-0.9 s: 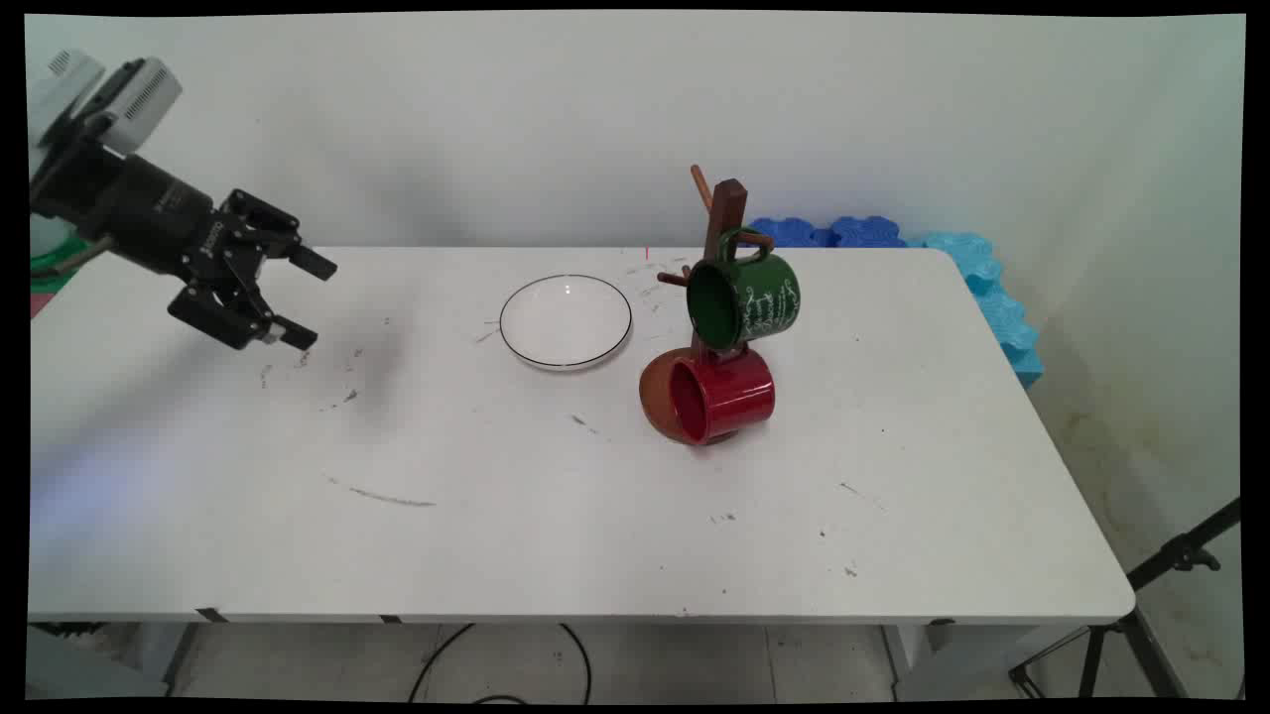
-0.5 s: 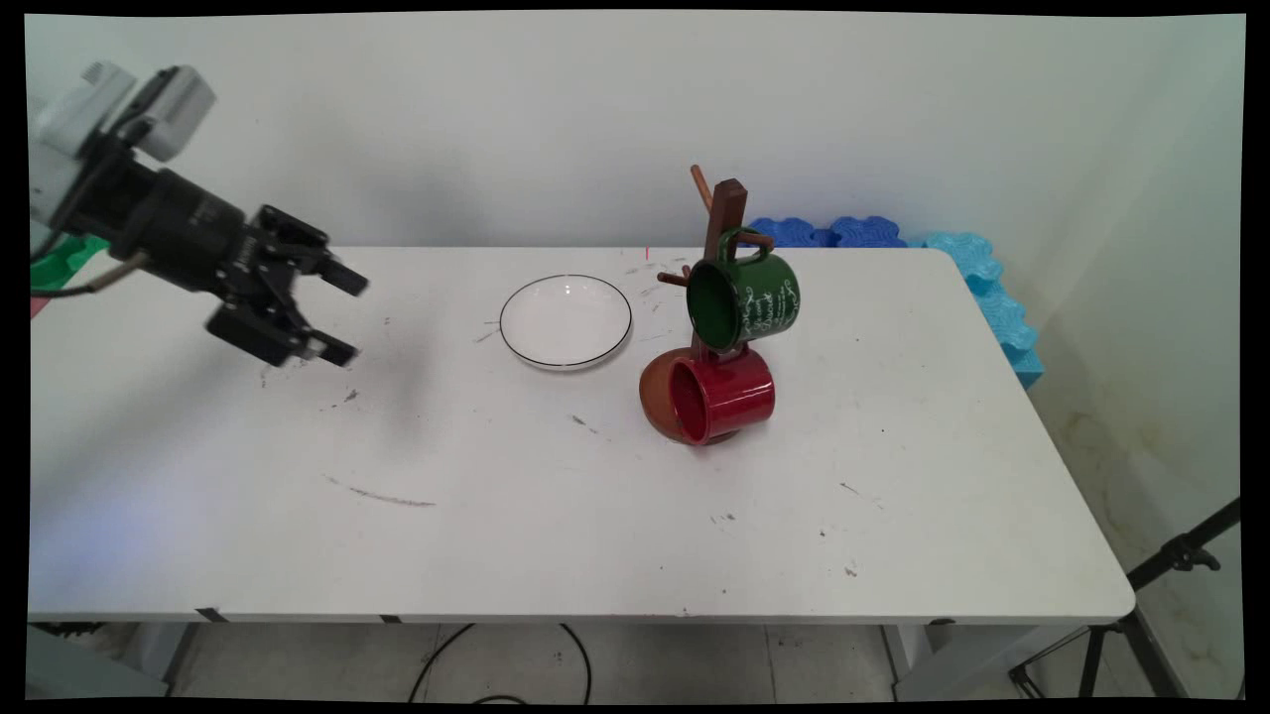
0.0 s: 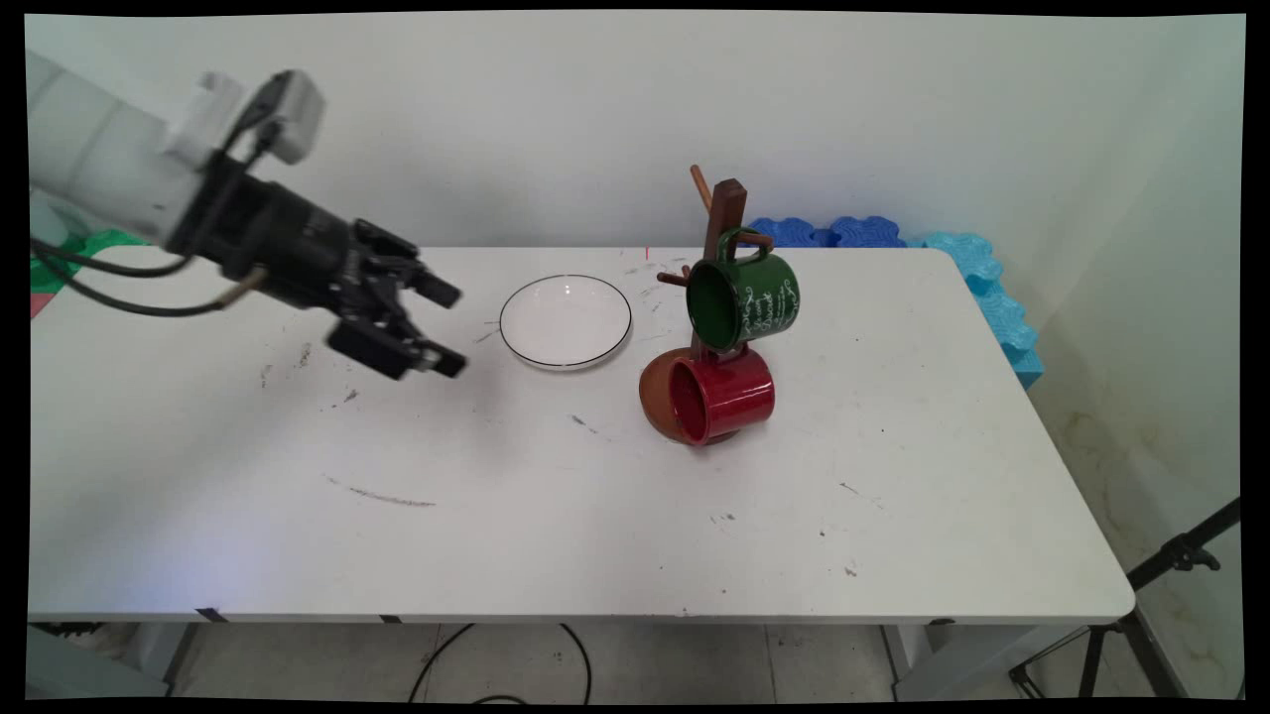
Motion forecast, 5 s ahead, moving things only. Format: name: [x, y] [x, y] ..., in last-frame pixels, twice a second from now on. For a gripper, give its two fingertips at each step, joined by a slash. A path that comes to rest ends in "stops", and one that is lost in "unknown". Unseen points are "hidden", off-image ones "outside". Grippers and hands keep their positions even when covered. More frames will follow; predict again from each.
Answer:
green patterned mug: [742, 296] [742, 296] [742, 296] [742, 296] [742, 296] [742, 296] [747, 295] [757, 294] [770, 294] [783, 294] [738, 301]
black robot gripper: [460, 367]/[456, 299] [568, 372]/[548, 305] [677, 371]/[641, 307] [735, 372]/[690, 308] [759, 373]/[709, 309] [783, 375]/[728, 309] [790, 358]/[746, 313] [790, 335]/[771, 321] [796, 331]/[783, 322] [797, 334]/[785, 324] [751, 345]/[742, 333]

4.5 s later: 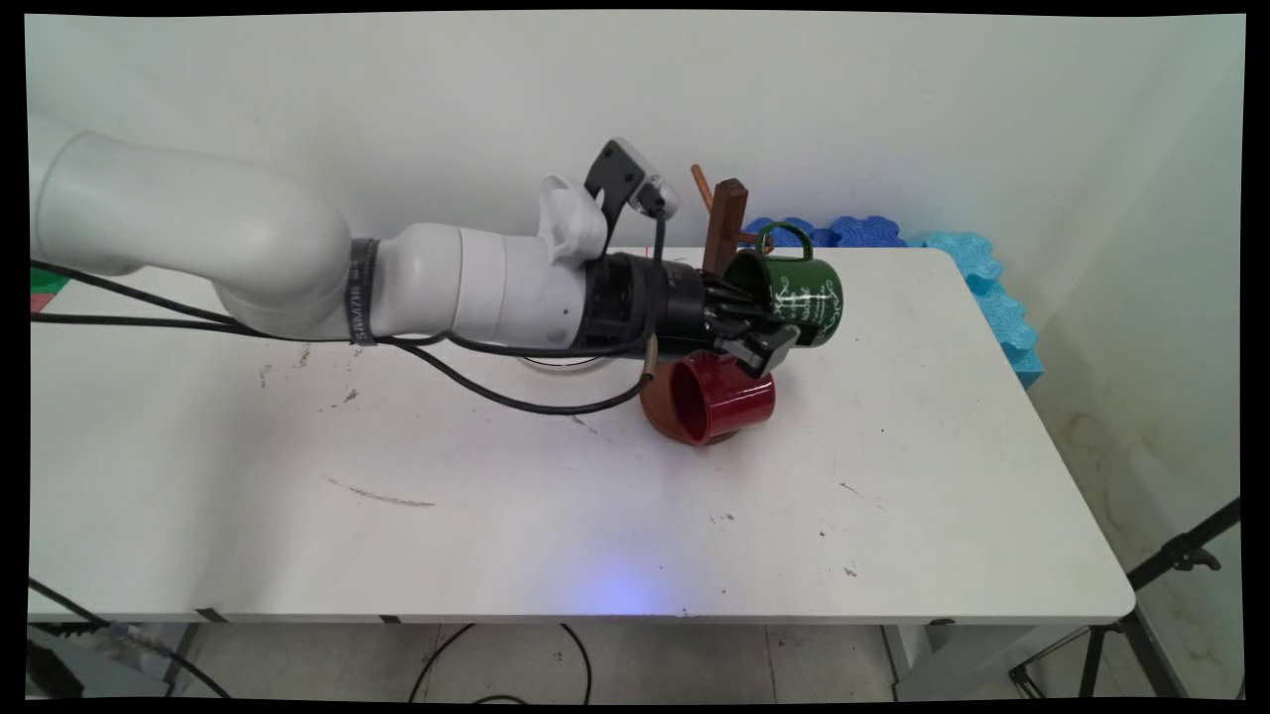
green patterned mug: [786, 294] [741, 301] [697, 308] [651, 318] [599, 351] [547, 384] [500, 416] [488, 441] [482, 464] [485, 477] [494, 486]
black robot gripper: [800, 333]/[788, 323] [754, 344]/[744, 333] [708, 355]/[701, 342] [661, 367]/[657, 353] [600, 398]/[598, 384] [539, 429]/[539, 414] [485, 459]/[487, 443] [474, 483]/[477, 467] [468, 505]/[472, 489] [471, 520]/[475, 504] [470, 545]/[485, 498]

